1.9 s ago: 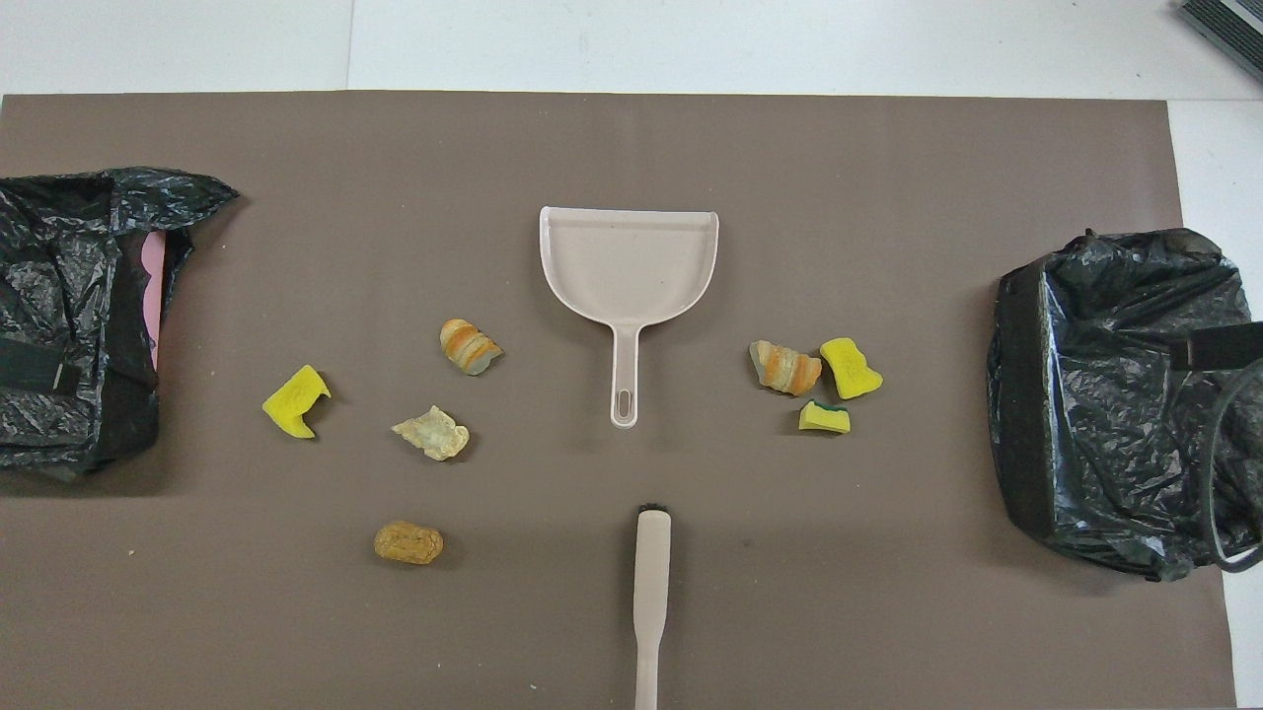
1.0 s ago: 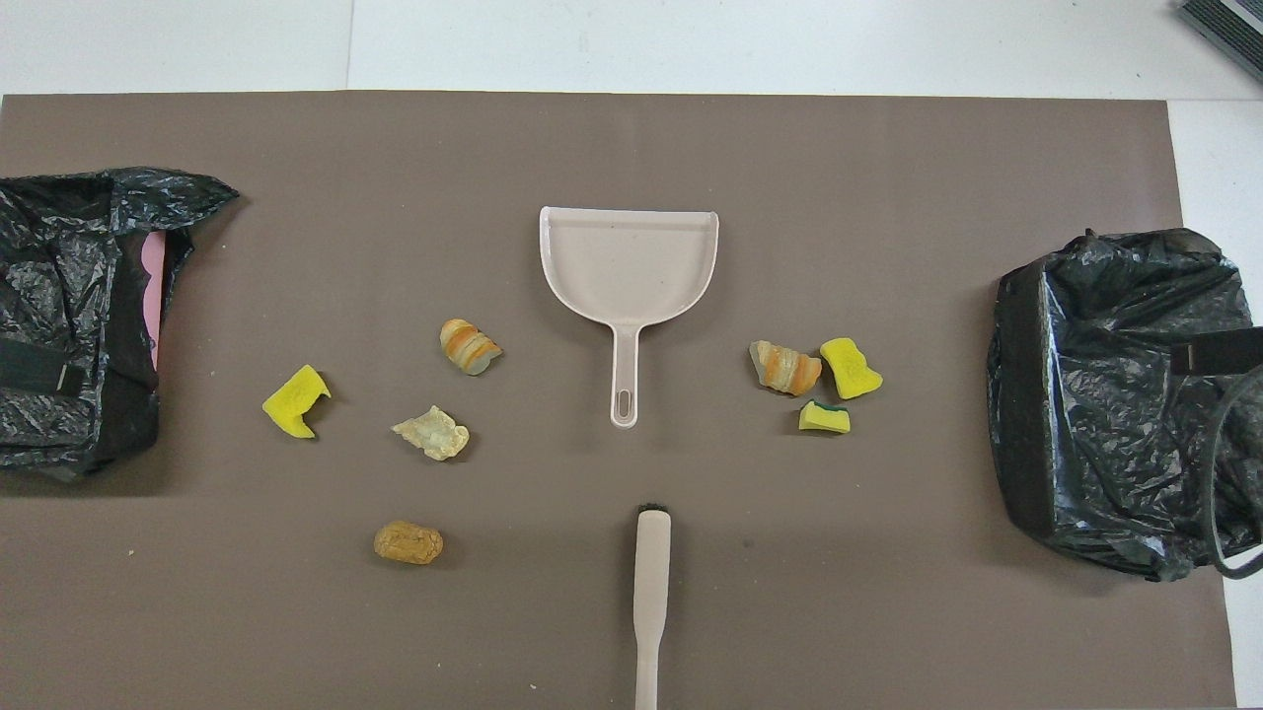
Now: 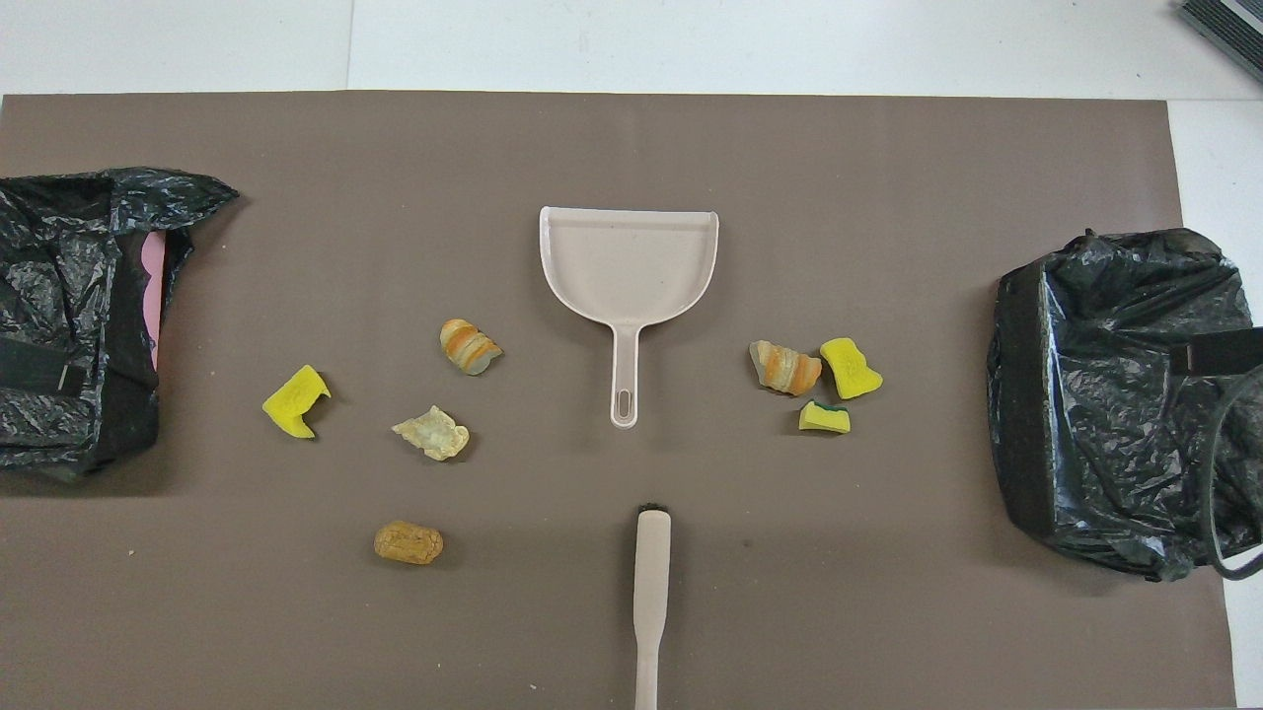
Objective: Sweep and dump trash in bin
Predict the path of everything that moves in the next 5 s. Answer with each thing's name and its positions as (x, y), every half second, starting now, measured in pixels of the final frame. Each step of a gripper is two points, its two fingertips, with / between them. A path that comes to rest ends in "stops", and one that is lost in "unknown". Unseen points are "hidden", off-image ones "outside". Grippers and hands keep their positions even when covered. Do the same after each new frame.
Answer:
beige dustpan: (628, 280) (628, 280) (628, 280) (628, 280) (628, 280) (628, 280) (628, 280) (628, 280) (633, 281) (656, 261) (697, 269)
beige hand brush: (649, 615) (649, 615) (649, 615) (649, 615) (649, 615) (649, 615) (649, 615) (649, 615) (648, 615) (636, 612) (518, 561)
robot's left gripper: (67, 381)/outside (75, 381)/outside (109, 386)/outside (235, 457)/(116, 427) (435, 553)/(326, 522) (596, 635)/(503, 610) (671, 703)/(591, 682) (681, 695)/(607, 678) (661, 691)/(620, 682) (640, 683)/(619, 679) (537, 631)/(514, 632)
robot's right gripper: outside/(1183, 357) outside/(1181, 360) (1210, 367)/(1097, 369) (973, 320)/(879, 316) (834, 307)/(755, 298) (727, 329)/(653, 320) (671, 346)/(599, 339) (666, 361)/(596, 355) (648, 368)/(623, 367) (689, 345)/(665, 348) (792, 338)/(772, 355)

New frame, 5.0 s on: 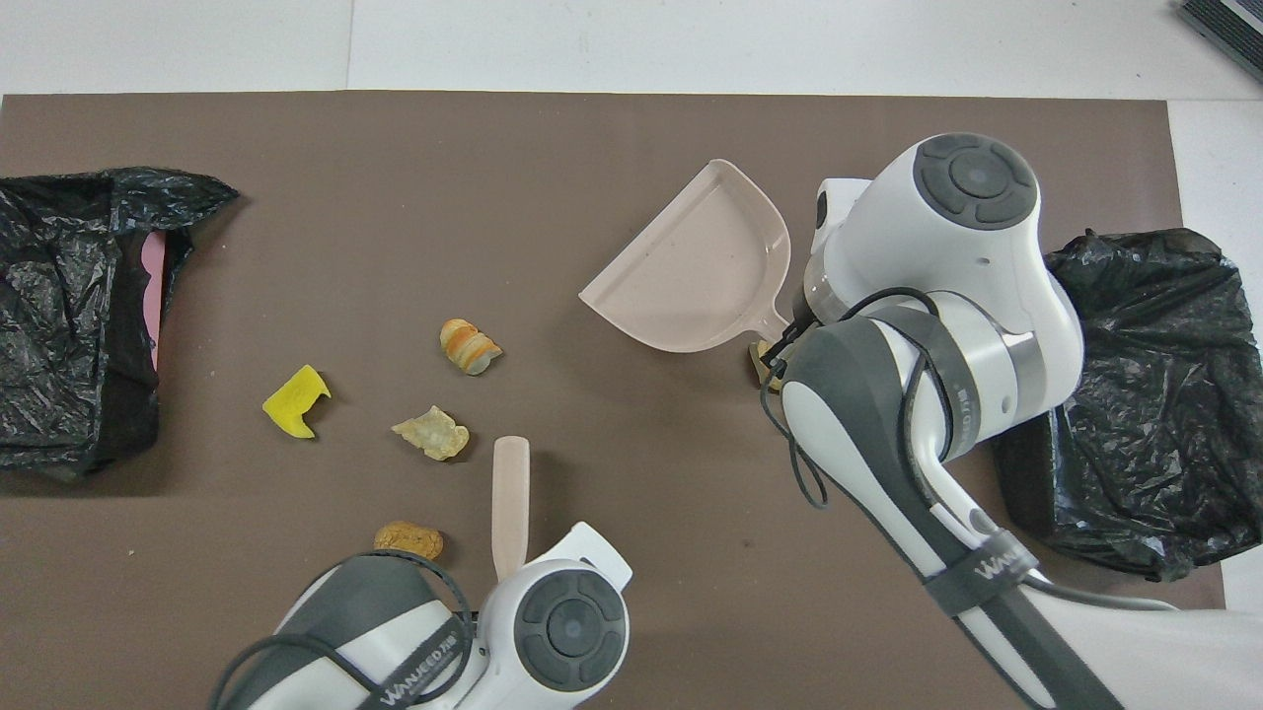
beige dustpan: (701, 270) (693, 349) (645, 404) (649, 418) (623, 419) (606, 418) stops
beige hand brush: (507, 556) (350, 495) (259, 483) (261, 484) (348, 491) (409, 496) (458, 493) (527, 494) (527, 525) (473, 586) (427, 622)
yellow notched sponge piece: (296, 402) (296, 402) (296, 402) (308, 399) (371, 380) (417, 370) (467, 360) (520, 350) (531, 351) stops
orange-striped croissant piece: (470, 347) (470, 347) (470, 347) (470, 347) (470, 347) (471, 346) (491, 328) (509, 310) stops
pale bread piece: (432, 432) (432, 432) (432, 432) (434, 432) (444, 432) (458, 433) (496, 439) (556, 449) (577, 461) stops
robot's left gripper: (524, 623)/(501, 624) (375, 549)/(351, 556) (275, 517)/(251, 529) (281, 521)/(258, 531) (375, 527)/(353, 535) (437, 539)/(416, 544) (480, 531)/(459, 535) (550, 535)/(529, 536) (550, 570)/(528, 574) (499, 638)/(478, 649) (460, 666)/(440, 682)
robot's right gripper: (799, 339)/(780, 356) (812, 372)/(803, 396) (755, 417)/(748, 442) (771, 427)/(766, 453) (724, 428)/(718, 452) (713, 426)/(707, 450) stops

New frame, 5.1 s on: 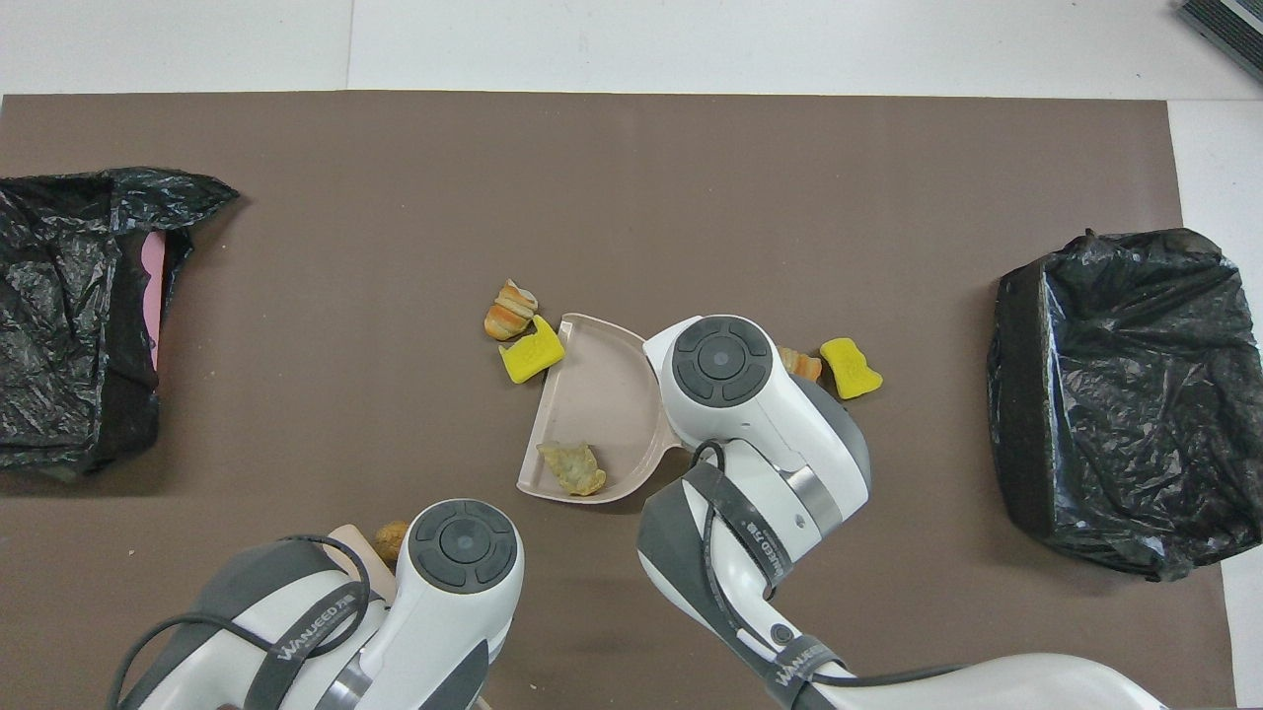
beige hand brush: (418, 625) (420, 606) (433, 543) (460, 479) (448, 465) (417, 509) (422, 512) (457, 484) (522, 487) (567, 486) (518, 425)
yellow notched sponge piece: (531, 351) (533, 351) (534, 351) (535, 351) (535, 351) (535, 351) (535, 351) (535, 351) (566, 338) (592, 335) (599, 333)
pale bread piece: (572, 467) (572, 466) (574, 463) (574, 461) (574, 461) (574, 461) (574, 461) (574, 461) (574, 461) (595, 453) (588, 457)
brown nugget: (408, 542) (408, 539) hidden hidden hidden hidden hidden (466, 402) (534, 389) (597, 395) (621, 394)
robot's left gripper: (457, 668)/(437, 684) (471, 631)/(455, 650) (486, 561)/(473, 580) (517, 492)/(505, 510) (494, 468)/(478, 485) (459, 541)/(441, 557) (463, 545)/(447, 561) (501, 511)/(485, 524) (550, 525)/(530, 531) (596, 533)/(575, 535) (529, 475)/(507, 474)

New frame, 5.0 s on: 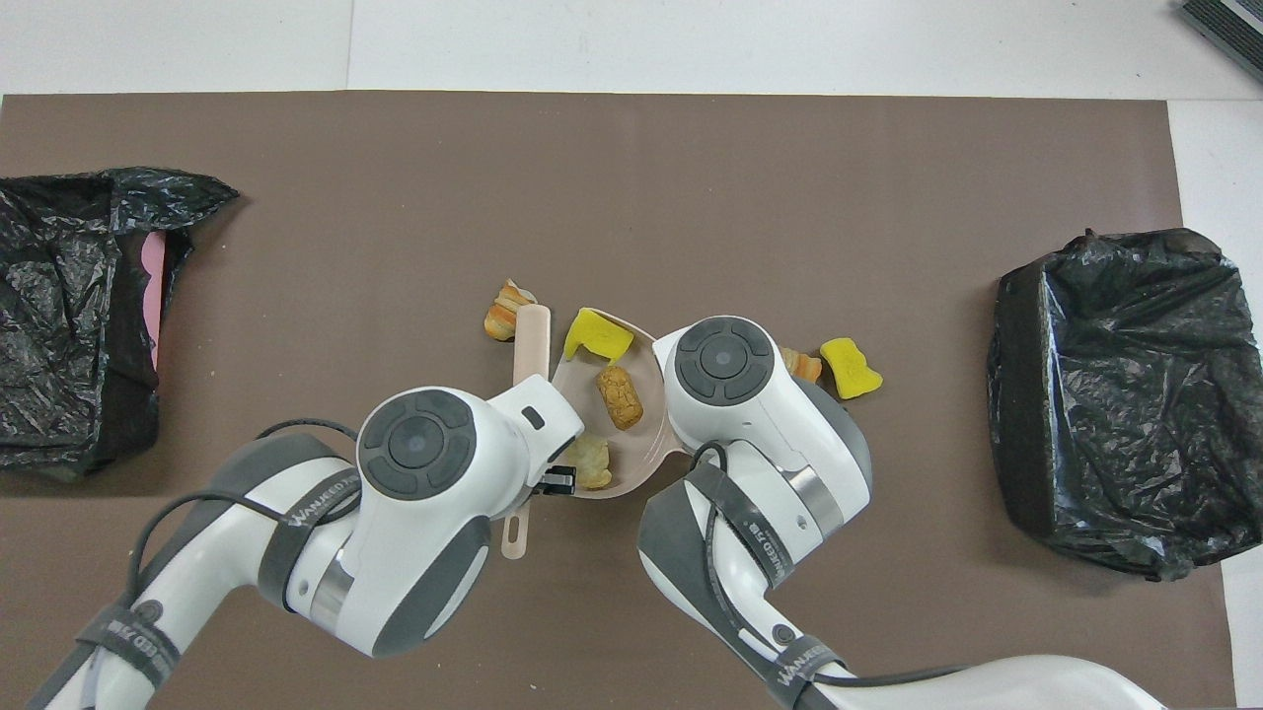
beige dustpan: (612, 414) (633, 384) (631, 377) (631, 377) (638, 379) (639, 381) (639, 383) (641, 386) (697, 373) (839, 359) (1090, 383)
beige hand brush: (525, 432) (426, 336) (409, 331) (478, 386) (532, 421) (571, 426) (542, 457) (526, 529) (560, 592) (580, 618) (582, 622)
yellow notched sponge piece: (598, 335) (613, 307) (612, 298) (613, 298) (624, 303) (626, 306) (624, 310) (629, 311) (681, 291) (815, 270) (1048, 294)
orange-striped croissant piece: (509, 310) (509, 310) (511, 312) (544, 346) (581, 373) (609, 386) (600, 383) (601, 386) (651, 371) (786, 356) (1032, 389)
pale bread piece: (586, 460) (614, 427) (615, 420) (613, 420) (616, 424) hidden (629, 425) (631, 432) (686, 420) (820, 413) (1070, 447)
brown nugget: (620, 396) (639, 364) (638, 357) (639, 359) (646, 364) (649, 367) (648, 369) (653, 370) (707, 356) (846, 342) (1090, 368)
robot's left gripper: (537, 482)/(515, 481) (419, 380)/(398, 375) (403, 376)/(384, 368) (464, 431)/(446, 421) (534, 492)/(515, 483) (578, 493)/(557, 488) (544, 526)/(521, 522) (536, 601)/(513, 601) (574, 662)/(552, 664) (594, 686)/(573, 688) (594, 690)/(572, 692)
robot's right gripper: (719, 439)/(709, 462) (742, 401)/(734, 425) (740, 393)/(733, 417) (742, 397)/(734, 420) (751, 408)/(742, 431) (751, 410)/(743, 433) (750, 412)/(742, 435) (756, 412)/(747, 435) (812, 399)/(804, 423) (972, 389)/(962, 417) outside

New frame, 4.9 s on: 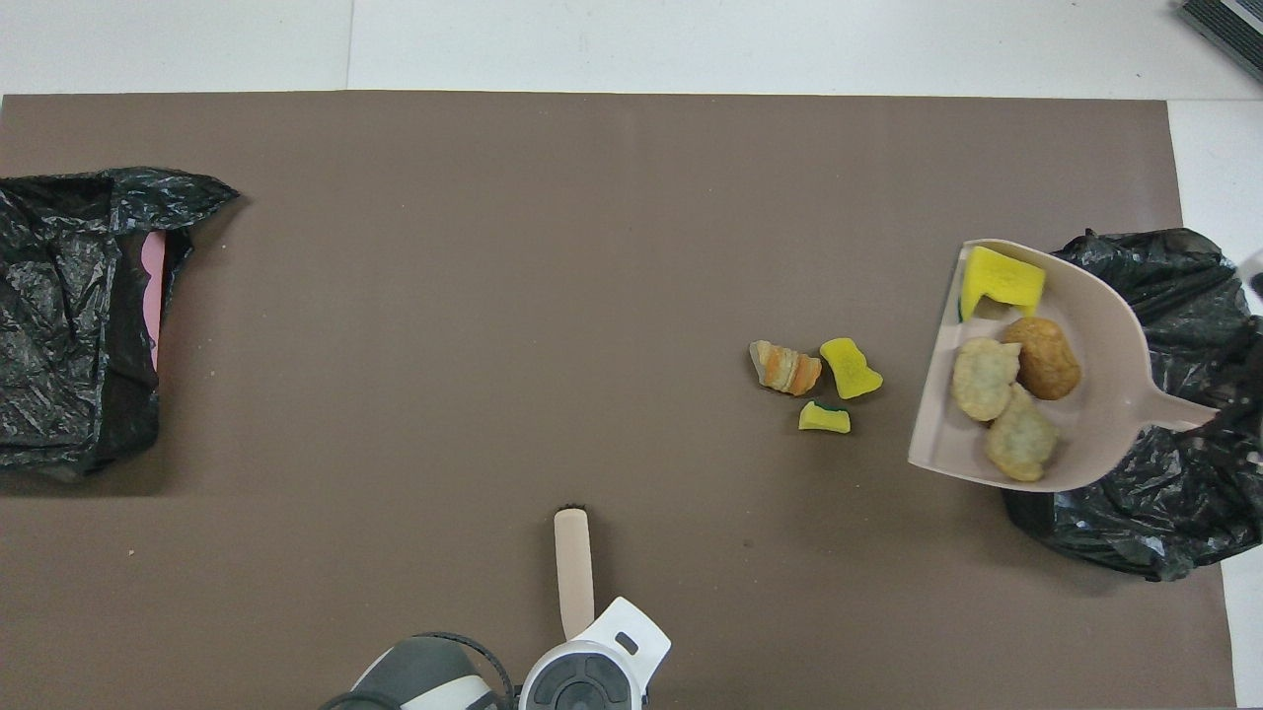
beige dustpan: (1042, 371) (1246, 424) (1261, 449) (1252, 453) (1259, 459) (1261, 479) (1162, 438) (978, 362) (799, 325) (645, 302) (592, 312)
yellow notched sponge piece: (1001, 282) (1197, 338) (1178, 374) (1123, 382) (1110, 383) (1107, 383) hidden (1107, 383) stops
orange-striped croissant piece: (983, 377) (1187, 432) (1177, 463) (1111, 471) (1090, 473) (1083, 473) hidden (1083, 473) stops
pale bread piece: (1020, 436) (1227, 484) (1230, 505) (1199, 505) (1150, 485) (1127, 475) hidden hidden hidden (1127, 475) (1127, 475)
brown nugget: (1042, 357) (1244, 407) (1235, 427) (1187, 430) (1118, 425) (1085, 422) hidden hidden hidden (1085, 422) (1085, 422)
robot's left gripper: (594, 689)/(573, 691) (612, 684)/(557, 688) (625, 568)/(545, 573) (560, 432)/(472, 432) (395, 324)/(289, 318) (264, 357)/(145, 343) (237, 364)/(115, 353) (210, 365)/(85, 357) (179, 361)/(51, 354) (174, 362)/(47, 356) (151, 362)/(19, 356)
robot's right gripper: (1205, 409)/(1201, 439) outside outside outside outside outside outside (1077, 474)/(1047, 492) (822, 418)/(793, 425) (644, 411)/(617, 410) (607, 414)/(582, 414)

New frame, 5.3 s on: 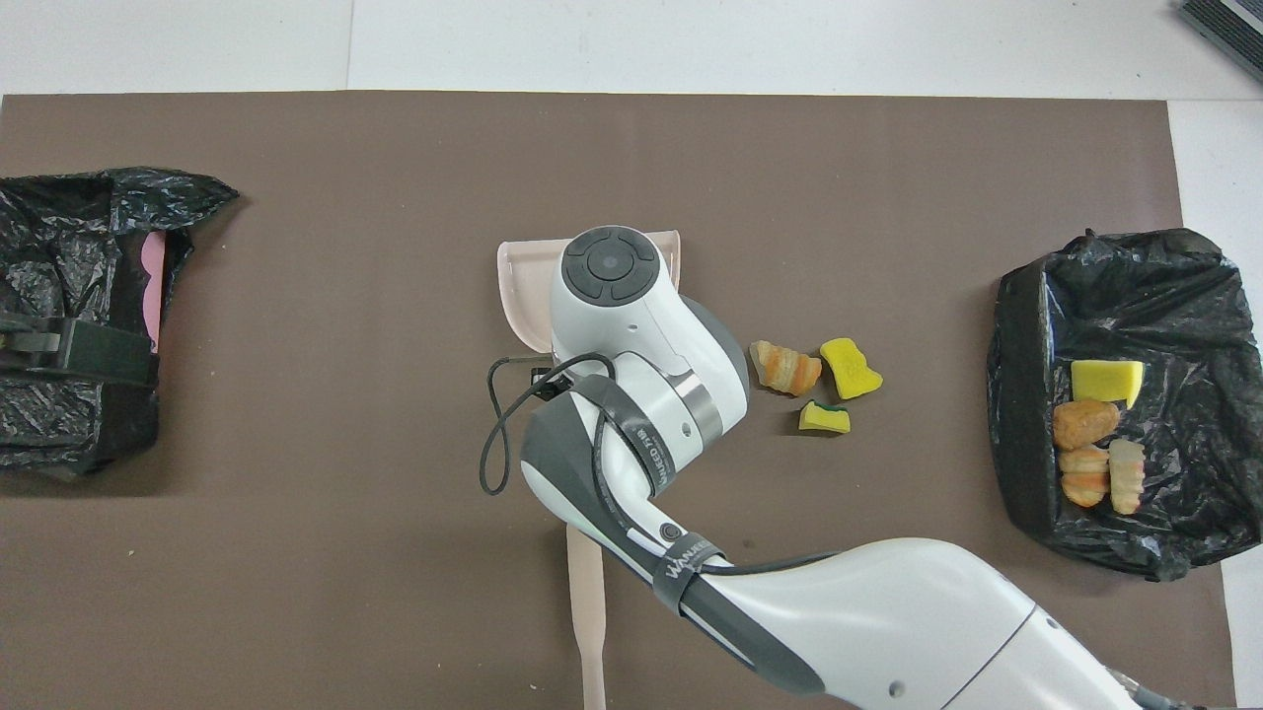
beige hand brush: (588, 623) (588, 623) (588, 623) (588, 623) (588, 623) (588, 623) (588, 623) (588, 623) (590, 610) (683, 572) (792, 530)
robot's left gripper: (144, 367)/(10, 361) (110, 357)/outside (121, 363)/outside (125, 369)/outside (138, 371)/(10, 361) (247, 331)/(129, 318) (472, 352)/(377, 340) (590, 377)/(509, 366) (609, 378)/(534, 370) (624, 400)/(551, 391) (615, 409)/(575, 404)
robot's right gripper: (606, 405)/(581, 405) (609, 401)/(579, 402) (642, 372)/(564, 375) (670, 424)/(584, 432) (661, 560)/(577, 576) (637, 651)/(559, 669) (642, 698)/outside (631, 698)/(577, 708) (609, 688)/(588, 692) (667, 672)/(645, 677) (791, 625)/(768, 629)

